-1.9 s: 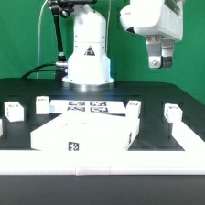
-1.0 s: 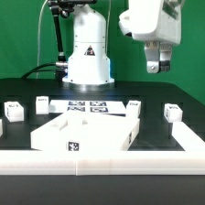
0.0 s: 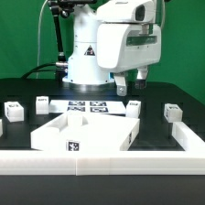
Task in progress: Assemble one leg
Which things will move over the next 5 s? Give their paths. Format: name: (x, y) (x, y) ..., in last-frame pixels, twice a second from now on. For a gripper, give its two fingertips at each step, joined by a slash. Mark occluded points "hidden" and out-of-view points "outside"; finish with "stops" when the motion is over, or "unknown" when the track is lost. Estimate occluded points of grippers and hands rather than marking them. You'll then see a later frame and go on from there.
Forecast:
white square tabletop: (87, 134) (87, 134) (87, 134) (87, 134) (84, 134) (83, 134) (88, 136) (96, 137) (115, 137) (135, 138) (140, 138)
gripper: (125, 94)/(139, 88) (103, 111)/(116, 104) (101, 127)/(114, 118) (104, 129)/(116, 120) (108, 127)/(113, 123) (110, 125)/(111, 124) (106, 125)/(106, 124) (107, 126)/(107, 125) (116, 126)/(115, 125) (134, 127)/(134, 126) (142, 127)/(142, 126)

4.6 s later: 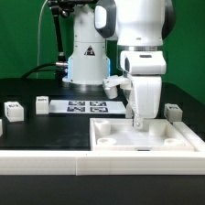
white square tabletop: (139, 138) (140, 138) (142, 138) stops
gripper: (138, 127)/(137, 126) (142, 127)/(142, 126) (144, 132)/(140, 122) (144, 127)/(140, 117) (150, 110)/(147, 103) (145, 110)/(154, 104) (149, 108)/(172, 104) (151, 109)/(180, 106) (164, 107)/(194, 105) (162, 107)/(191, 106) (158, 108)/(186, 107)

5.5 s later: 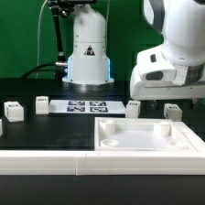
white table leg with tags: (173, 112) (173, 112) (173, 112) (170, 112) (171, 104) (172, 94) (177, 92) (174, 89) (179, 88) (181, 89) (182, 92)
gripper: (161, 109)/(189, 107) (159, 111)/(187, 110) (160, 113)/(187, 114) (162, 115)/(179, 116) (164, 115)/(176, 115) (168, 88)/(181, 88) (172, 94)/(185, 94) (168, 85)/(183, 83) (173, 83)/(188, 81) (173, 80)/(189, 78) (174, 81)/(191, 79)

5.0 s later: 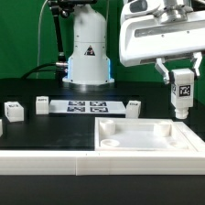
white table leg with tags: (182, 92) (176, 99) (178, 105) (180, 111) (181, 118) (180, 123) (181, 126) stops
gripper: (174, 81)/(191, 79) (170, 88)/(186, 87) (171, 89)/(187, 88) (172, 98)/(189, 97) (172, 109)/(189, 107) (172, 114)/(189, 113) (166, 115)/(196, 114) (162, 116)/(199, 113) (162, 108)/(199, 106) (167, 116)/(203, 111) (164, 118)/(202, 112)

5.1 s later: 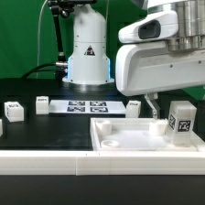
white square tabletop: (140, 138) (141, 138) (142, 138) (145, 138) stops
gripper: (163, 118)/(200, 112) (167, 117)/(203, 109) (175, 115)/(193, 111) (173, 116)/(191, 114) (175, 115)/(193, 117) (179, 114)/(199, 119) (167, 114)/outside (165, 118)/(203, 114) (168, 119)/(202, 112) (177, 117)/(193, 114) (175, 116)/(194, 116)

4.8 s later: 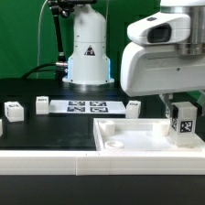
gripper: (176, 117)/(194, 115) (174, 116)/(193, 117) (179, 114)/(193, 119) (174, 111)/(200, 122) (168, 113)/outside (167, 116)/outside (167, 120)/outside (176, 120)/(196, 118) (176, 120)/(194, 119) (174, 119)/(193, 121) (176, 118)/(190, 123)

